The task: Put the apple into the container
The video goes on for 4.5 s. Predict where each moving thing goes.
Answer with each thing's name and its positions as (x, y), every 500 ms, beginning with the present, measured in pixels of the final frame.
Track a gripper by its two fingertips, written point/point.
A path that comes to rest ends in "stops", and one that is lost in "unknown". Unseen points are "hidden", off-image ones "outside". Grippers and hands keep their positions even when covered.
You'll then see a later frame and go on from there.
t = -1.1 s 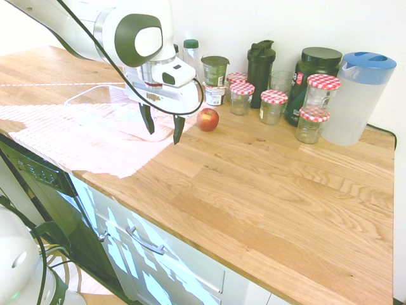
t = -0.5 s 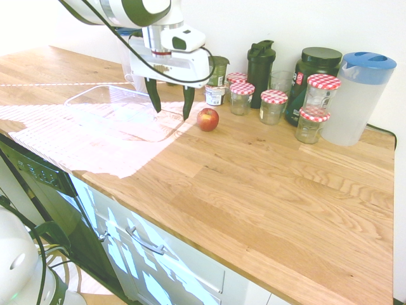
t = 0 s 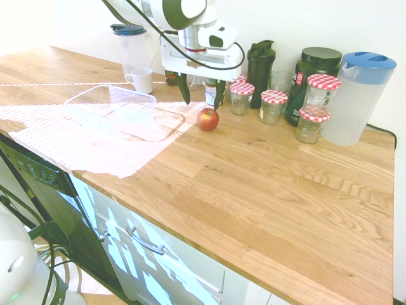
red apple: (207, 119) (207, 119) (207, 119) (206, 119) (190, 100) (170, 76) (143, 86) (116, 99) (109, 112) (111, 112)
gripper: (218, 107)/(192, 101) (222, 110)/(197, 106) (221, 118)/(197, 115) (221, 122)/(197, 119) (218, 119)/(200, 117) (184, 79)/(165, 76) (131, 85)/(113, 83) (122, 105)/(104, 102) (120, 106)/(102, 104) (123, 95)/(100, 91)

